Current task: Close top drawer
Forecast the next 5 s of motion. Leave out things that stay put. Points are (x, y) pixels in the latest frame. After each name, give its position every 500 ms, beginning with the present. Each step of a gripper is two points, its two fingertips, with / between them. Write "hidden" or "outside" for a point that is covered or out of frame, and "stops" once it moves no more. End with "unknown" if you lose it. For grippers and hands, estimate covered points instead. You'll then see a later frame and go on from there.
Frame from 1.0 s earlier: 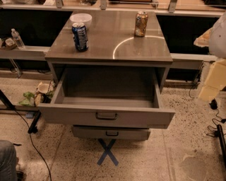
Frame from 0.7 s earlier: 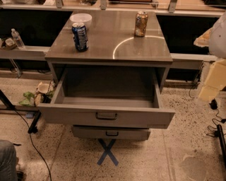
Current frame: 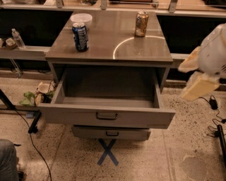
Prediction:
grey drawer with black handle: (107, 98) (107, 98) (107, 98) (107, 98) (107, 98) (107, 98) (107, 98) (107, 98) (108, 95) (108, 89) (108, 89)
robot gripper with yellow fingers: (179, 69)/(182, 97) (166, 94)/(168, 103) (158, 103)/(159, 107) (152, 110)/(153, 113) (147, 116)/(147, 120) (141, 122)/(141, 125) (139, 121)/(139, 124) (138, 118)/(138, 121) (137, 114)/(137, 118) (133, 108)/(133, 111) (133, 107)/(133, 110)

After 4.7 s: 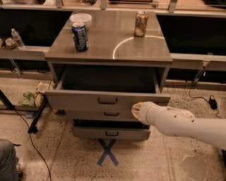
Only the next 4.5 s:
grey drawer with black handle: (108, 89) (108, 89) (108, 88) (108, 86) (109, 84) (109, 82) (109, 81) stops
robot gripper with yellow fingers: (132, 108)/(132, 111) (133, 106)/(133, 110) (133, 103)/(133, 107) (133, 100)/(133, 103) (131, 97)/(131, 100) (131, 95)/(131, 98) (131, 94)/(131, 97) (132, 94)/(132, 97) (135, 92)/(135, 95) (139, 91)/(138, 94)

